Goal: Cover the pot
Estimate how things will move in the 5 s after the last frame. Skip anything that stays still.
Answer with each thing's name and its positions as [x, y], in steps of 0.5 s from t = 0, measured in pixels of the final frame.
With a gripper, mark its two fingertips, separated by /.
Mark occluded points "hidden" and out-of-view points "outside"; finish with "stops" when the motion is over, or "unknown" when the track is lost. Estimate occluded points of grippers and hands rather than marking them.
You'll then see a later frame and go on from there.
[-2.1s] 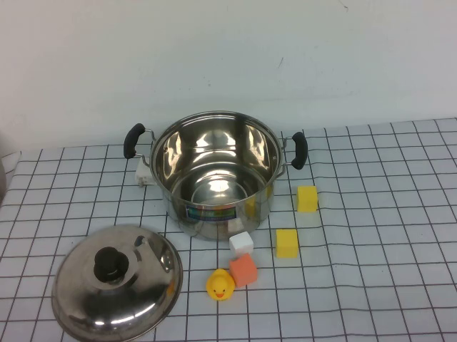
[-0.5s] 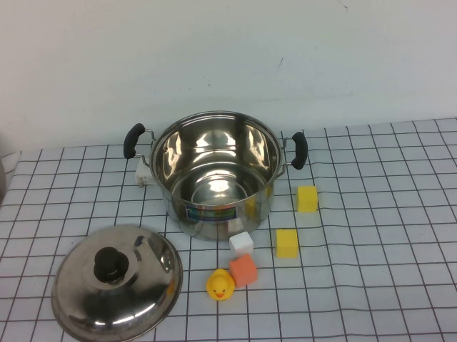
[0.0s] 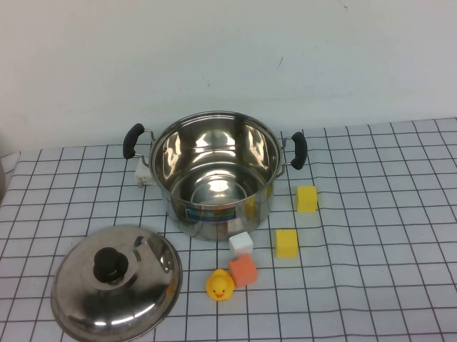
steel lid with black knob: [117, 283] [117, 283] [117, 283] [117, 283] [118, 283] [118, 283] [106, 271] [80, 225] [107, 158] [183, 122] [217, 132]
robot's left gripper: outside outside [7, 151]/[7, 151] [80, 198]/[98, 200] [94, 261]/[126, 263] [99, 257]/[122, 258] [74, 259]/[95, 258] [30, 201]/[54, 197] [74, 125]/[97, 124] [174, 91]/[195, 96] [209, 106]/[227, 112]

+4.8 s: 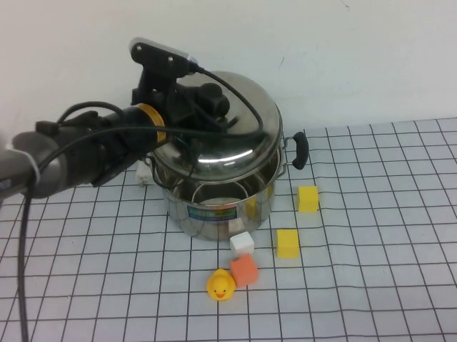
steel lid with black knob: [215, 127] [220, 141] [221, 148] [225, 152] [227, 155] [227, 155] [227, 155] [228, 157] [229, 159] stops
steel pot with black handles: [216, 175] [217, 175] [218, 175] [224, 177] [226, 178] [226, 179] [227, 179] stops
robot's left gripper: [204, 92]/[223, 98] [215, 112]/[232, 119] [214, 116]/[231, 123] [218, 123]/[235, 130] [219, 125]/[236, 131] [217, 126]/[234, 132] [221, 129]/[237, 137] [222, 127]/[238, 134] [225, 131]/[241, 138] [222, 123]/[245, 133] [191, 3]/[195, 4]

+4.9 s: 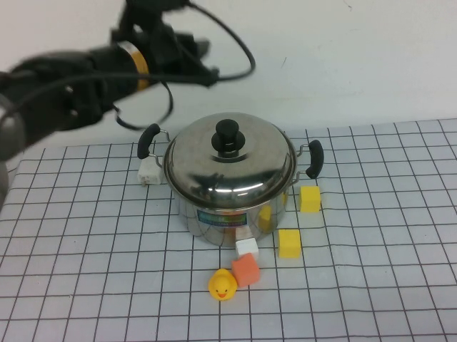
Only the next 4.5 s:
robot's left gripper: [198, 40]/[210, 45] outside [109, 152]/[109, 152] [141, 211]/[141, 211] [11, 201]/[11, 201] outside outside outside stops

